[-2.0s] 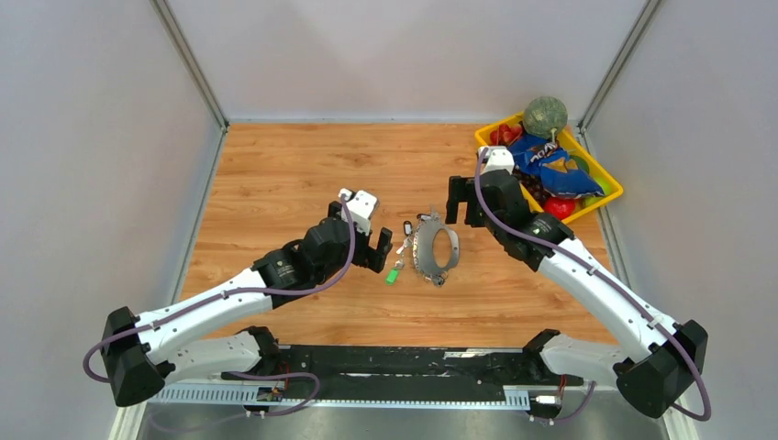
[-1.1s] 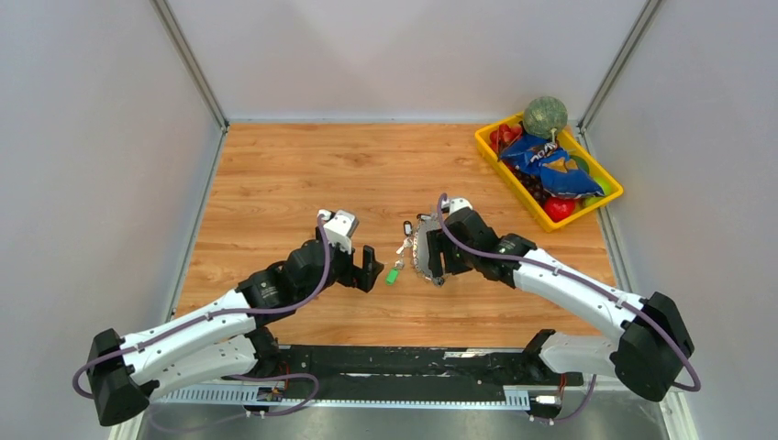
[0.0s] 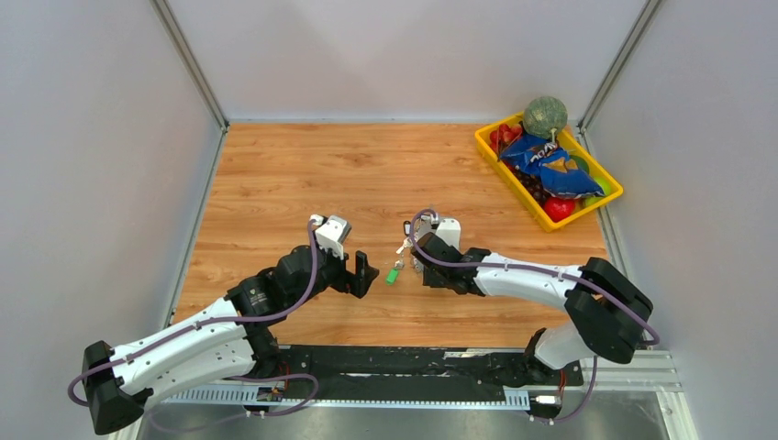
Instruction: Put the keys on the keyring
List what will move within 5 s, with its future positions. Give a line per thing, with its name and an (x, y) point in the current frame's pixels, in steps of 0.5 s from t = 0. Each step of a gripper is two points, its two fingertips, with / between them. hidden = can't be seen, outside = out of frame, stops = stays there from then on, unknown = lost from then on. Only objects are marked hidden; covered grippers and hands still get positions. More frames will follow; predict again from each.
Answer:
large metal keyring: (434, 248) (434, 248) (432, 245) (428, 248) (425, 261) (406, 282) (402, 295) (399, 316) (390, 308) (376, 297) (380, 297)
robot's left gripper: (348, 255)/(377, 270) (348, 255)/(377, 270) (347, 257)/(376, 272) (355, 252)/(382, 270) (369, 248)/(387, 275) (380, 249)/(385, 288) (390, 257)/(389, 284) (387, 262)/(385, 284) (381, 248)/(379, 290) (368, 245)/(368, 286) (364, 247)/(363, 279)
robot's right gripper: (427, 275)/(436, 275) (429, 275)/(433, 275) (432, 272)/(432, 272) (441, 244)/(441, 244) (432, 239)/(432, 239) (417, 261)/(417, 261) (400, 272)/(400, 272) (394, 277)/(394, 277) (390, 276)/(390, 276) (382, 276)/(382, 276) (377, 269)/(377, 269)

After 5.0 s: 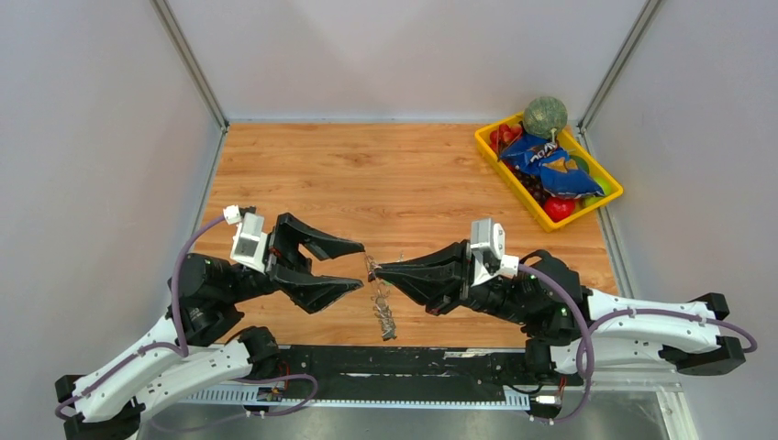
large metal keyring: (381, 298) (377, 287) (370, 289) (373, 293) (367, 298) (366, 300) (368, 301) (374, 297) (385, 297) (368, 273) (358, 266)
robot's left gripper: (364, 246)/(363, 280) (367, 262)/(366, 272) (366, 260)/(364, 278) (365, 259)/(364, 276) (363, 264)/(362, 275) (364, 268)/(363, 277) (363, 272)/(363, 272) (369, 272)/(369, 272) (383, 272)/(383, 272) (365, 254)/(365, 254) (345, 244)/(345, 244)
robot's right gripper: (377, 269)/(377, 269) (373, 262)/(373, 262) (370, 262)/(370, 262) (365, 268)/(365, 268) (365, 270)/(365, 270) (362, 270)/(362, 270) (360, 271)/(360, 271) (369, 285)/(373, 264) (392, 278)/(404, 248) (404, 254)/(427, 234) (408, 256)/(429, 243)

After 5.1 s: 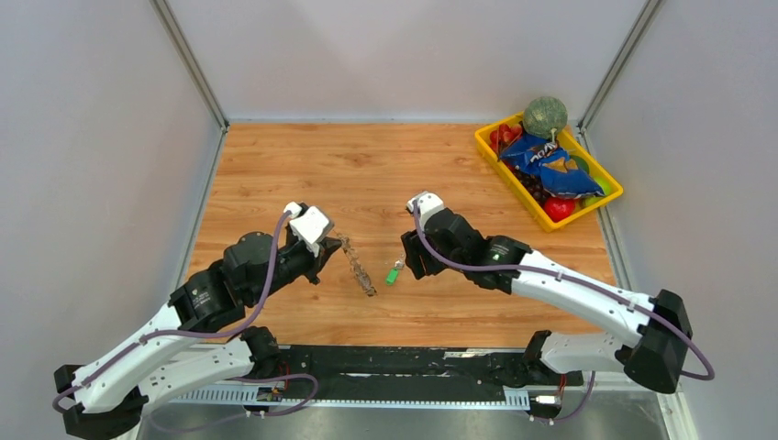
large metal keyring: (357, 266) (340, 266) (340, 264) (336, 268) (332, 262) (329, 262) (332, 263) (338, 266) (341, 271) (348, 280) (362, 289)
robot's left gripper: (340, 242)/(340, 242) (331, 243)/(331, 243) (326, 245)/(326, 245) (322, 243)/(322, 243) (322, 243)/(322, 243) (322, 243)/(322, 243) (321, 243)/(321, 243) (321, 243)/(321, 243) (325, 247)/(325, 247) (345, 265)/(345, 265) (354, 265)/(354, 265)
robot's right gripper: (407, 261)/(425, 250) (395, 272)/(409, 266) (379, 268)/(394, 265) (379, 265)/(395, 264) (385, 263)/(399, 263) (389, 264)/(400, 264) (393, 265)/(398, 265) (399, 266)/(399, 266) (404, 261)/(404, 261) (411, 264)/(411, 264) (391, 287)/(391, 287)

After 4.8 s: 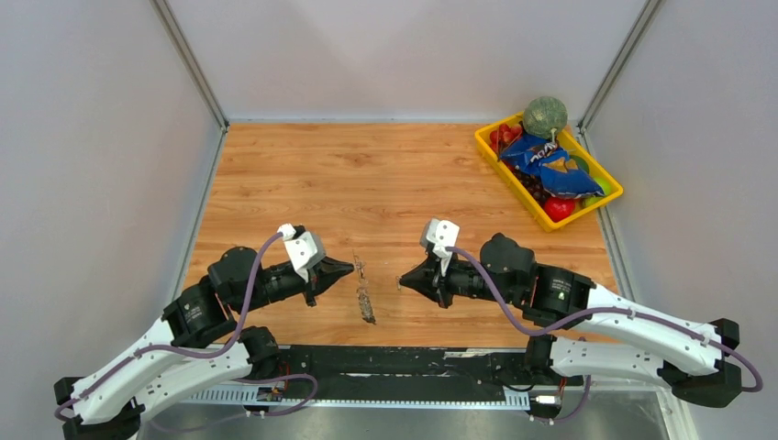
large metal keyring: (363, 292) (359, 284) (355, 277) (358, 287) (357, 287) (351, 284) (354, 296) (359, 299) (359, 302) (358, 309) (350, 318)
key with green tag: (400, 284) (382, 283) (365, 281) (360, 273) (358, 269) (355, 269) (358, 280) (362, 284) (362, 288) (360, 296) (365, 298)
robot's left gripper: (354, 267)/(354, 267) (353, 262)/(353, 262) (352, 260)/(352, 260) (351, 260)/(351, 260) (349, 260)/(349, 260) (346, 264)/(346, 264) (346, 271)/(346, 271) (349, 277)/(349, 277) (351, 282)/(351, 282) stops
robot's right gripper: (400, 281)/(400, 281) (375, 287)/(375, 287) (361, 274)/(361, 274) (355, 263)/(355, 263) (353, 258)/(353, 258) (354, 257)/(354, 257) (355, 275)/(360, 263) (369, 284)/(374, 262) (364, 295)/(364, 272) (355, 291)/(355, 277) (353, 285)/(353, 283)

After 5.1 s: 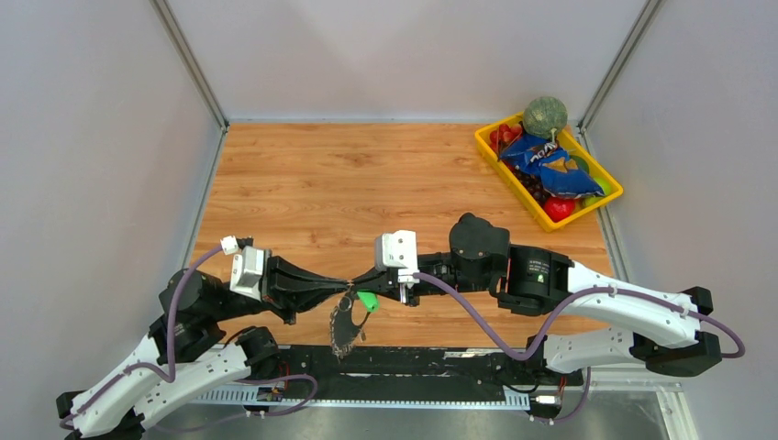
key with green tag: (366, 299) (370, 305) (371, 316) (370, 317) (369, 317) (368, 317) (367, 318) (365, 318) (356, 308) stops
robot's left gripper: (349, 284)/(349, 284) (341, 278)/(343, 294) (344, 274)/(347, 301) (348, 288)/(350, 309) (349, 292)/(351, 309) (351, 296)/(351, 307) (352, 300)/(352, 303) (355, 302)/(355, 302) (345, 294)/(345, 294) stops
robot's right gripper: (352, 284)/(352, 284) (357, 290)/(357, 290) (356, 301)/(356, 301) (356, 303)/(356, 303) (355, 304)/(355, 304) (354, 305)/(354, 305) (354, 305)/(354, 305) (356, 310)/(357, 301) (372, 305)/(372, 287) (356, 305)/(356, 294) (347, 295)/(348, 288)

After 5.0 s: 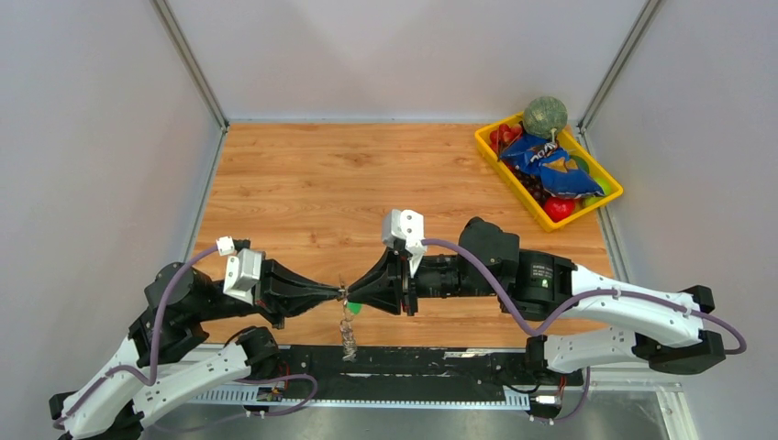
large metal keyring: (346, 321) (344, 303) (346, 310) (343, 311) (345, 301) (346, 307) (342, 304) (344, 301) (343, 306) stops
robot's right gripper: (347, 295)/(348, 288) (343, 290)/(343, 288) (346, 287)/(347, 284) (349, 281)/(354, 270) (337, 281)/(343, 271) (340, 279)/(345, 270) (344, 276)/(348, 268) (345, 275)/(347, 273) (344, 282)/(344, 282) (347, 297)/(352, 285) (356, 296)/(361, 278)

